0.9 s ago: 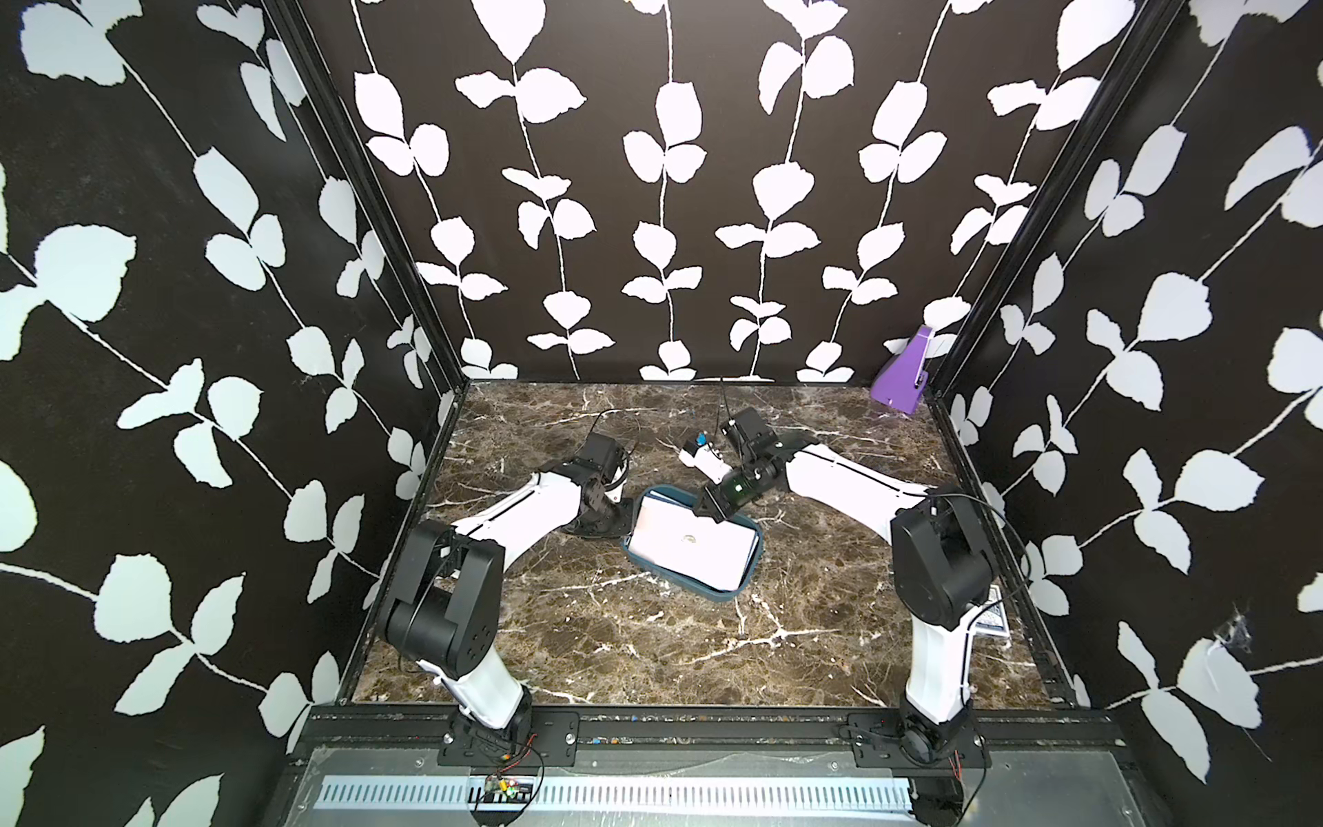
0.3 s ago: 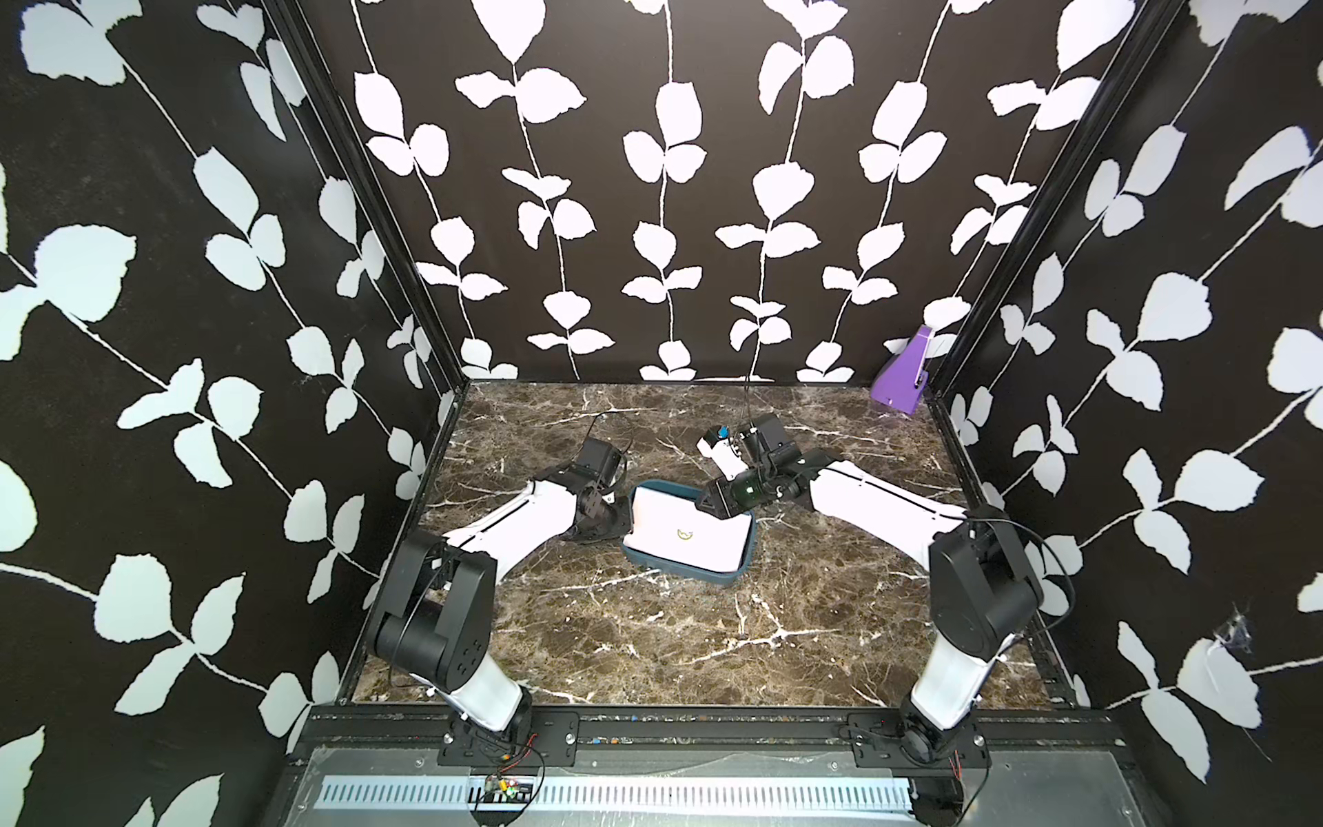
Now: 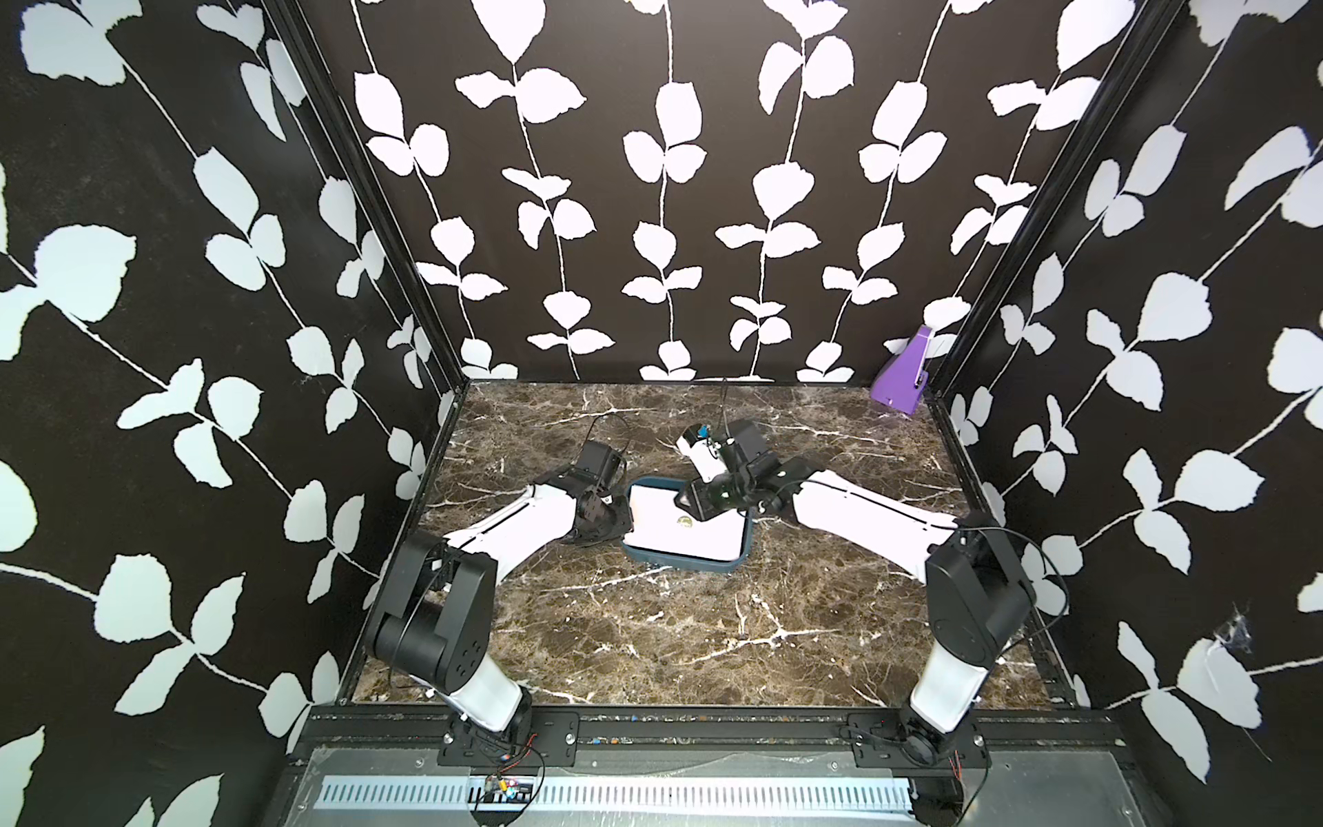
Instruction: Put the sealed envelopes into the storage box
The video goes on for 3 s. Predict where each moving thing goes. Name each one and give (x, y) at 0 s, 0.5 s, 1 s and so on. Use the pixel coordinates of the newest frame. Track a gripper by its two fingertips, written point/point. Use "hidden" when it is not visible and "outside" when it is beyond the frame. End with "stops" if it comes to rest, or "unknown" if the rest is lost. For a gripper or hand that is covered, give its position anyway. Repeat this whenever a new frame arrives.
robot's left gripper: (616, 533)/(619, 532) (613, 530)/(616, 529) (611, 521)/(615, 519) (581, 470)/(631, 463) (525, 472)/(577, 478) (507, 497)/(556, 499) unknown
robot's right gripper: (676, 502)/(687, 497) (658, 514)/(660, 514) (665, 479)/(686, 477) (799, 487)/(848, 493) (860, 516)/(912, 518) (865, 500)/(916, 506) unknown

